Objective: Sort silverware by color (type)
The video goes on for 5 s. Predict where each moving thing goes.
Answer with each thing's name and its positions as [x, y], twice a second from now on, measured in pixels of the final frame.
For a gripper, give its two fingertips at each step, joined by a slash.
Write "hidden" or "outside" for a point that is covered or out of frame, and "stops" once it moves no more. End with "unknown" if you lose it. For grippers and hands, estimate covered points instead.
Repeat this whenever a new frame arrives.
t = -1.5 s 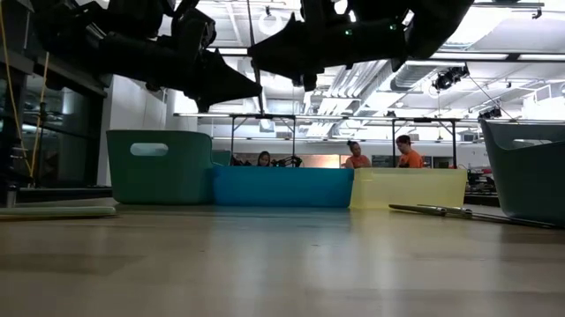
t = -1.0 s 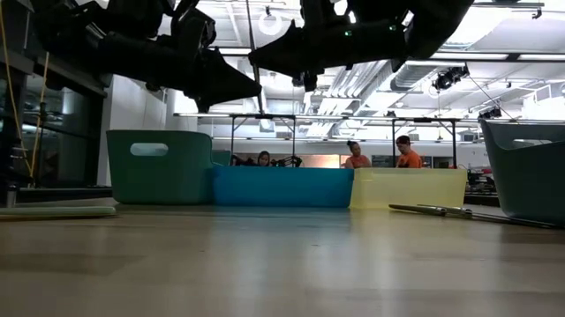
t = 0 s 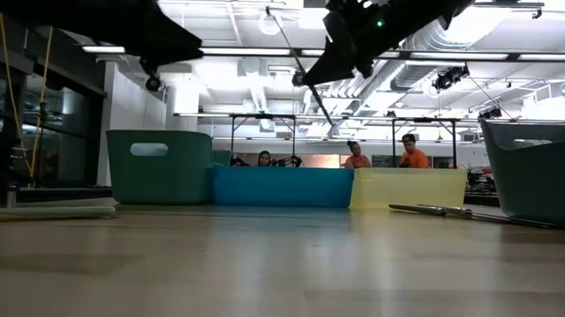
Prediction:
silver metal utensil: [302, 70] [326, 57] [350, 44] hidden hidden hidden hidden hidden hidden hidden hidden
robot's left gripper: [203, 54]/[202, 45] [187, 30]/[184, 21] stops
robot's right gripper: [304, 82]/[305, 82] [342, 37]/[342, 38] [346, 38]/[346, 39] [353, 80]/[354, 81] [379, 169]/[380, 169] [386, 196]/[388, 196] [382, 188]/[388, 188] [331, 98]/[334, 103] [323, 51]/[324, 57] stops

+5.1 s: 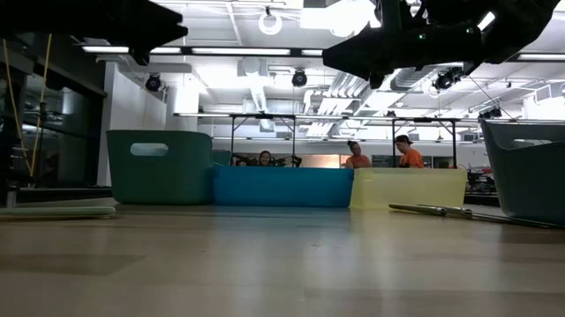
copper-colored knife: [42, 218] [42, 218] [42, 218] [41, 218] [39, 218] [37, 219] [35, 219] [41, 208] [86, 148] [132, 89] [169, 53]
robot's left gripper: [186, 30]/[182, 19] [136, 52]/[121, 30] outside outside outside outside outside outside outside [59, 123]/[58, 123] [206, 15]/[206, 15]

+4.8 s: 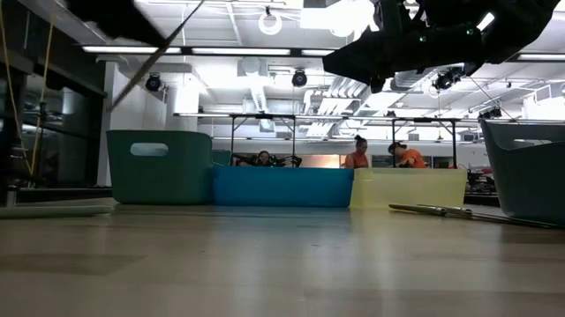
copper-colored knife: [159, 53] [184, 53] [210, 52] [227, 54] [233, 58] [235, 60] [234, 61] [234, 61] [236, 63] [283, 70] [355, 74]
robot's left gripper: [166, 45]/[166, 45] [239, 22]/[239, 22] [226, 39]/[226, 38] [230, 41]/[230, 40] [236, 55]/[236, 55] [236, 52]/[236, 52] [236, 49]/[236, 47] [236, 46]/[236, 43] [236, 52]/[236, 48] [223, 64]/[222, 55] [201, 50]/[200, 40]
robot's right gripper: [322, 61]/[323, 67] [322, 61]/[323, 67] [322, 55]/[323, 62] [292, 69]/[294, 75] [227, 62]/[233, 74] [225, 61]/[231, 72] [228, 64]/[229, 67] [229, 69]/[229, 71] [230, 68]/[230, 70] [253, 84]/[254, 85] [357, 74]/[357, 75]

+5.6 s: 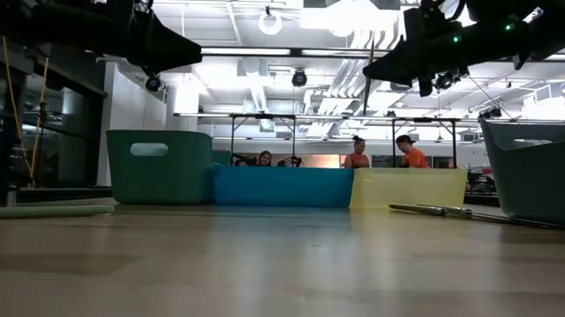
robot's left gripper: [201, 57]/[201, 50] [201, 57]/[201, 49] [202, 54]/[201, 45] [202, 50]/[202, 41] [202, 50]/[202, 41] [201, 55]/[201, 47] [201, 55]/[201, 46] [201, 57]/[201, 48] [201, 59]/[200, 50] [161, 94]/[154, 80] [37, 113]/[4, 97]
robot's right gripper: [364, 72]/[364, 73] [361, 66]/[362, 67] [382, 129]/[383, 130] [390, 185]/[392, 185] [391, 200]/[396, 200] [374, 160]/[380, 161] [324, 58]/[325, 65] [313, 58]/[314, 64] stops

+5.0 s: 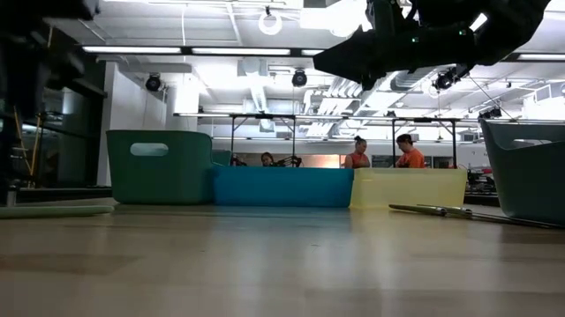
robot's left gripper: [37, 113]/[4, 97] [3, 179]/outside [2, 194]/outside outside outside outside outside [13, 193]/outside outside [2, 218]/outside outside
robot's right gripper: [313, 60]/[314, 65] [313, 59]/[314, 64] [313, 59]/[314, 64] [313, 62]/[314, 67] [314, 69]/[315, 74] [314, 69]/[315, 74] [314, 70]/[315, 74] stops

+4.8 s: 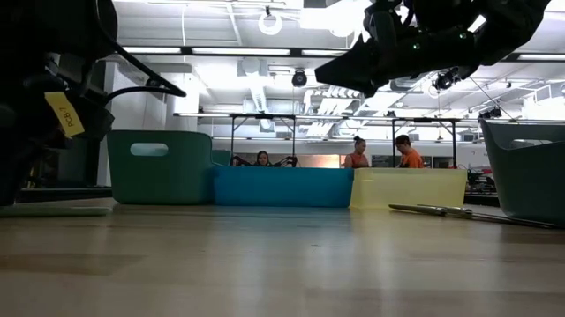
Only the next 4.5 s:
pale green plastic utensil: [46, 211] [25, 221] [8, 227] [3, 228] [3, 228] [11, 226] [27, 221] [38, 219] [66, 215] [71, 215]
robot's left gripper: outside [11, 207]/[8, 208] [30, 174]/[30, 174] [14, 150]/outside [9, 190]/outside outside outside [5, 215]/outside [21, 192]/[21, 192] [47, 191]/[17, 192]

